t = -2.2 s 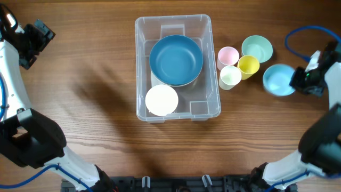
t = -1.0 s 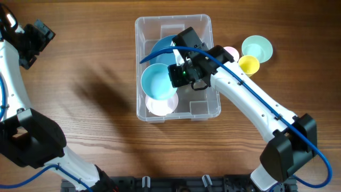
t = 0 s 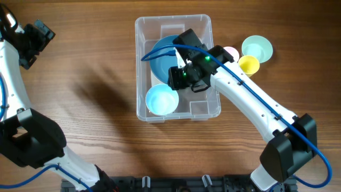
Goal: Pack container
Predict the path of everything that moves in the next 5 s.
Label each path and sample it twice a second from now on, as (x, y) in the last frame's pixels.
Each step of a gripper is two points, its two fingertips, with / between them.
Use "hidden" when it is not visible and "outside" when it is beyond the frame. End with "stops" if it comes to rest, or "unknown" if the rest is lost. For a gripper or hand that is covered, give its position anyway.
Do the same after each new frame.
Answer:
mint green small bowl: (257, 50) hidden (257, 50) (257, 50) (257, 50) (257, 50) (257, 50) (274, 43) (236, 32) (175, 73) (162, 90)
robot's right gripper: (170, 83)/(180, 81) (211, 45)/(223, 48) (283, 35)/(298, 44) (265, 56)/(278, 63) (266, 57)/(275, 62) (267, 54)/(275, 58) (267, 59)/(270, 61) (285, 54)/(285, 54) (262, 26)/(263, 26) (180, 70)/(181, 70) (171, 77)/(178, 75)

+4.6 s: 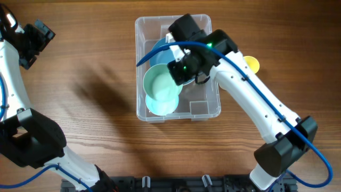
mint green small bowl: (163, 83) (162, 92) (162, 99) stops
yellow cup: (248, 67) (248, 67) hidden (248, 67) (248, 67) (252, 58) (261, 40) (232, 46) (212, 72) (198, 93) (195, 98)
robot's right gripper: (177, 75)/(177, 75) (170, 77)/(180, 73) (204, 62)/(213, 61) (262, 53)/(273, 56) (258, 68)/(269, 71) (251, 74)/(254, 75) (273, 50)/(273, 50) (227, 53)/(227, 53) (211, 90)/(211, 90) (208, 86)/(209, 85) (203, 80)/(208, 78)

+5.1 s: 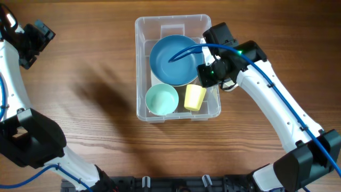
yellow cup: (195, 98) (194, 98) (193, 98) (192, 99) (190, 100) (188, 105) (189, 105) (190, 99) stops
robot's right gripper: (202, 79)/(210, 77) (194, 81)/(204, 77) (192, 89)/(200, 84) (190, 92)/(198, 86) (189, 92)/(193, 90) (190, 95)/(190, 95) (189, 99)/(189, 99) (197, 91)/(197, 91) (196, 96)/(208, 91) (191, 95)/(203, 92) (191, 94)/(202, 93)

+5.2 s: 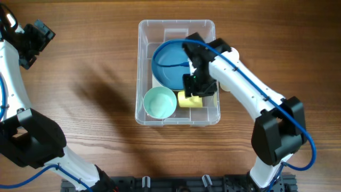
mint green small bowl: (160, 102) (160, 102) (160, 102) (152, 103) stops
yellow cup: (190, 98) (190, 98) (190, 98) (183, 105) (182, 107) (185, 106) (189, 102) stops
robot's right gripper: (186, 97)/(199, 96) (188, 96)/(203, 95) (185, 95)/(202, 96) (186, 93)/(190, 93) (182, 94)/(185, 94) (181, 96)/(182, 96) (186, 101)/(186, 100) (173, 90)/(187, 82) (184, 96)/(191, 84) (182, 96)/(188, 85) (178, 98)/(184, 81)

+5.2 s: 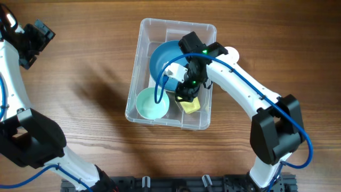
yellow cup: (189, 101) (190, 106) (193, 111) (193, 109) (189, 107) (193, 109) (196, 109) (194, 94) (194, 90) (194, 93) (218, 84)
robot's right gripper: (178, 100)/(182, 85) (181, 104)/(184, 92) (185, 111)/(188, 103) (188, 112)/(190, 106) (179, 96)/(182, 88) (185, 103)/(187, 99) (187, 108)/(187, 107) (185, 89)/(185, 88) (187, 86)/(187, 86) (188, 94)/(188, 94) (191, 70)/(191, 70)

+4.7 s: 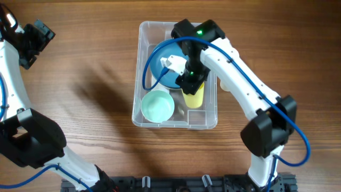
yellow cup: (193, 94) (235, 76) (278, 58) (279, 52) (267, 64) (263, 65) (262, 65) (262, 65) (262, 65) (260, 59) hidden
robot's right gripper: (186, 91)/(186, 91) (219, 56)/(220, 56) (279, 43)/(279, 43) (272, 44)/(273, 44) (260, 58)/(260, 58) (255, 60)/(259, 60) (249, 62)/(262, 61) (251, 66)/(257, 65) (254, 65)/(254, 65) (248, 52)/(248, 52) (203, 72)/(203, 72)

